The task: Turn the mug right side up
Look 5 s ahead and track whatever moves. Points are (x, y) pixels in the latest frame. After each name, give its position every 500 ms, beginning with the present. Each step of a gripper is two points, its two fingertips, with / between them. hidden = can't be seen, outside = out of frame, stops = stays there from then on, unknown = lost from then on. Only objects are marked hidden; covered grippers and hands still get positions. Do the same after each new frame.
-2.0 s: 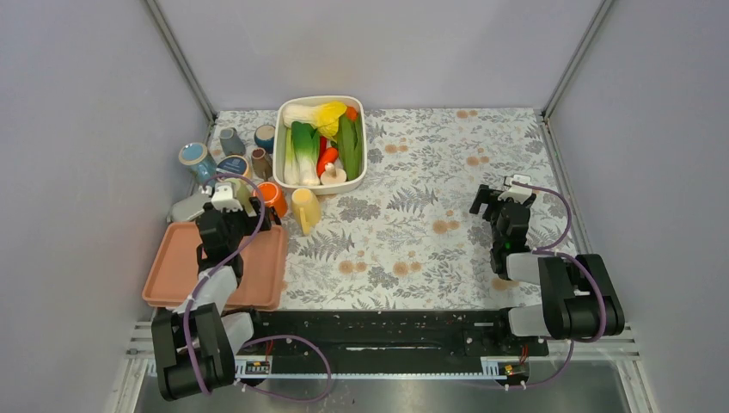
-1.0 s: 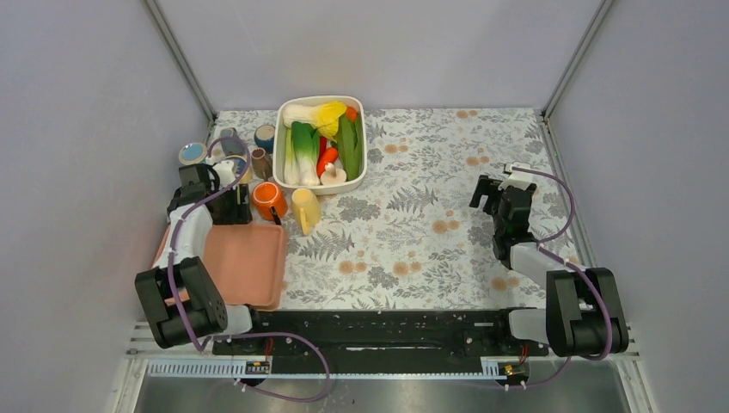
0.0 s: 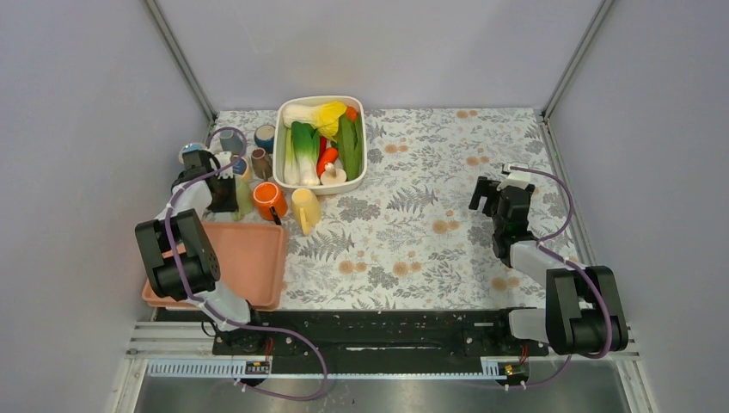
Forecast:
pale green mug: (241, 197) (238, 183) (250, 161) (283, 158) (323, 164) (340, 175) (364, 194) hidden hidden hidden hidden
robot's left gripper: (234, 209)/(237, 209) (226, 197)/(230, 197) (238, 174)/(242, 174) (298, 180)/(300, 180) (318, 189)/(319, 190) (320, 197)/(325, 199) (295, 188)/(313, 198) (330, 194)/(351, 215) (339, 196)/(353, 211) (343, 199)/(357, 218) (346, 210)/(348, 213)
robot's right gripper: (477, 190)/(508, 195) (462, 177)/(491, 180) (369, 191)/(390, 184) (325, 181)/(339, 178) (324, 177)/(330, 176) (327, 180)/(328, 179) (354, 220)/(355, 217) (355, 247)/(355, 244) (352, 245)/(352, 242) (347, 243)/(348, 240) (342, 241)/(342, 238)

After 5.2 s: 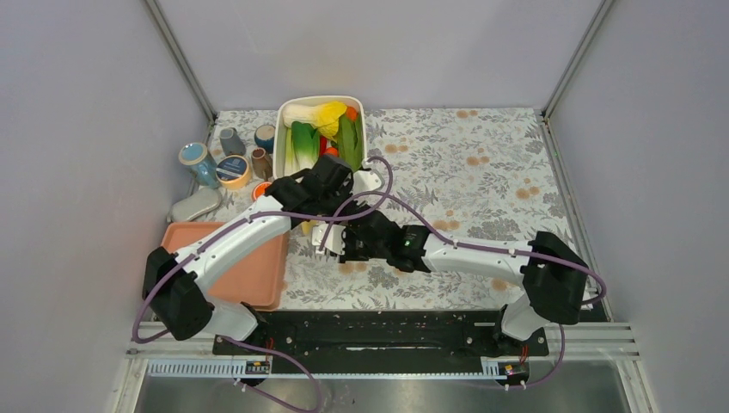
pale green mug: hidden hidden hidden hidden hidden (188, 218) (172, 224) stops
robot's left gripper: (345, 216)/(346, 216) (347, 224)/(348, 225) (341, 228)/(341, 228) (329, 229)/(330, 230) (279, 198)/(280, 198) (168, 216)/(169, 216) (154, 223)/(154, 223) (154, 222)/(160, 221) (152, 221)/(170, 217) (210, 185)/(233, 189) (293, 215)/(312, 223)
robot's right gripper: (341, 244)/(341, 241) (345, 252)/(345, 247) (343, 252)/(345, 234) (357, 249)/(362, 226) (378, 241)/(388, 219) (391, 232)/(406, 214) (391, 235)/(408, 217) (392, 235)/(408, 218) (391, 236)/(407, 218) (393, 233)/(412, 217) (397, 233)/(418, 220)

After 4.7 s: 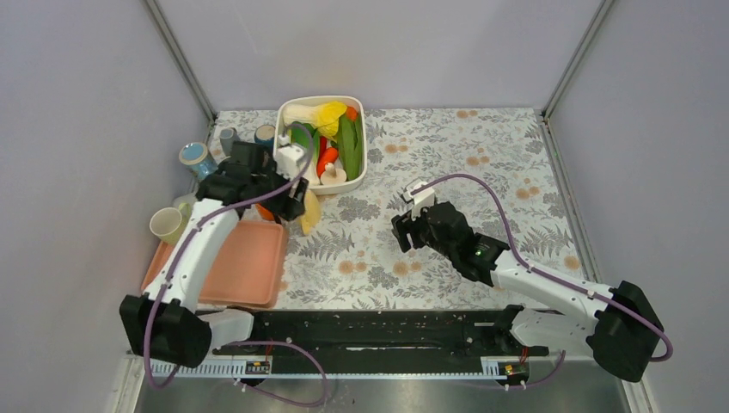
yellow mug: (305, 209) (308, 209) (315, 207) (331, 208) (347, 191) (361, 195) (380, 203) hidden hidden hidden hidden
robot's left gripper: (285, 199)/(304, 211) (298, 213)/(312, 217) (306, 217)/(309, 218) (321, 222)/(324, 222) (338, 210)/(340, 211) (342, 213)/(345, 216) (320, 190)/(338, 204) (345, 199)/(367, 223) (349, 202)/(363, 220) (359, 214)/(363, 220) (357, 216)/(359, 218)
robot's right gripper: (393, 229)/(413, 215) (399, 229)/(421, 217) (400, 225)/(422, 213) (379, 233)/(403, 221) (349, 209)/(361, 205) (348, 202)/(349, 200) (371, 237)/(372, 234) (367, 250)/(367, 246) (361, 248)/(361, 244) (360, 244)/(360, 240) (358, 246)/(358, 234)

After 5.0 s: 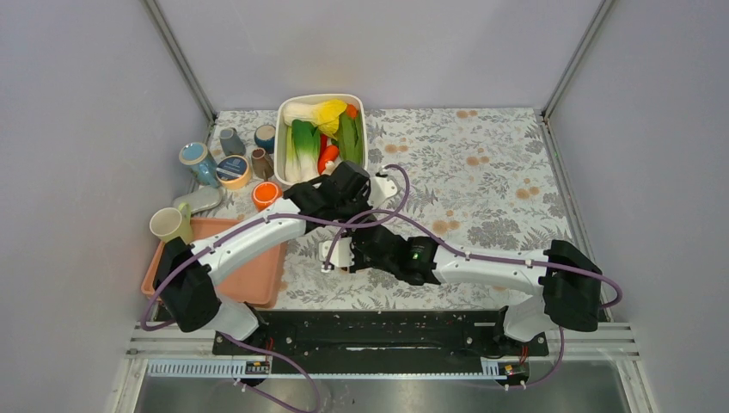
yellow mug: hidden (337, 228) (312, 215) (229, 223) (213, 231) (211, 232) (211, 232) hidden hidden hidden hidden
robot's left gripper: (358, 215)/(359, 218) (344, 224)/(345, 226) (307, 209)/(309, 210) (207, 220)/(210, 220) (199, 232)/(202, 231) (191, 231)/(204, 229) (206, 194)/(230, 200) (288, 195)/(285, 219) (278, 204)/(269, 218) (278, 209)/(277, 211) (291, 201)/(290, 203)
robot's right gripper: (358, 246)/(358, 234) (361, 253)/(362, 229) (366, 274)/(368, 242) (369, 266)/(378, 237) (368, 268)/(377, 239) (369, 268)/(378, 239) (371, 260)/(383, 233) (384, 244)/(401, 221) stops

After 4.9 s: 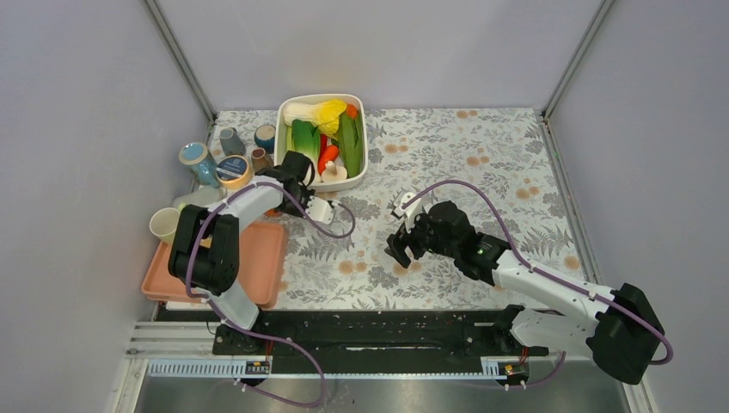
orange mug: (273, 201) (302, 205) (329, 209) (342, 208) (357, 218) (363, 225) (362, 225) (349, 222) (324, 220) (255, 245) (190, 266)
robot's left gripper: (288, 203)/(287, 206) (315, 195)/(316, 198) (338, 188)/(340, 190) (346, 179)/(348, 182) (334, 169)/(352, 186) (355, 190)/(371, 215) (354, 207)/(356, 211) (341, 210)/(342, 211) (320, 210)/(320, 211) (223, 233)/(224, 233) (172, 269)/(173, 269)
robot's right gripper: (385, 249)/(401, 227) (373, 241)/(393, 220) (349, 227)/(369, 213) (339, 212)/(339, 211) (355, 237)/(356, 237) (363, 242)/(363, 241) (357, 237)/(357, 236) (366, 242)/(367, 223) (376, 252)/(383, 229) (383, 243)/(406, 216) (382, 243)/(405, 217)

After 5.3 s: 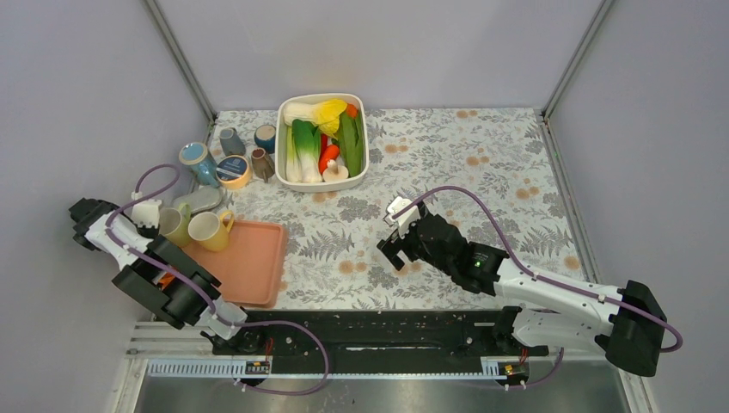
brown striped mug: (261, 163) (261, 163) (261, 163) (261, 163) (261, 163) (262, 162) (269, 152) (281, 139) (342, 169) (364, 175) (383, 178)
robot's left gripper: (154, 266)/(155, 266) (145, 267)/(159, 267) (163, 227)/(180, 233) (252, 163)/(264, 165) (257, 174)/(269, 174) (263, 171)/(265, 171) (256, 169)/(258, 168) (276, 155)/(278, 155) (336, 190)/(337, 191) (355, 198)/(356, 200) (333, 201)/(345, 215)
robot's right gripper: (383, 245)/(406, 219) (380, 244)/(402, 217) (384, 243)/(407, 217) (402, 235)/(428, 214) (406, 231)/(433, 211) (406, 230)/(433, 209) (402, 232)/(428, 211) (372, 223)/(396, 203) (346, 199)/(363, 185) (359, 188)/(360, 187) (380, 192)/(381, 191)

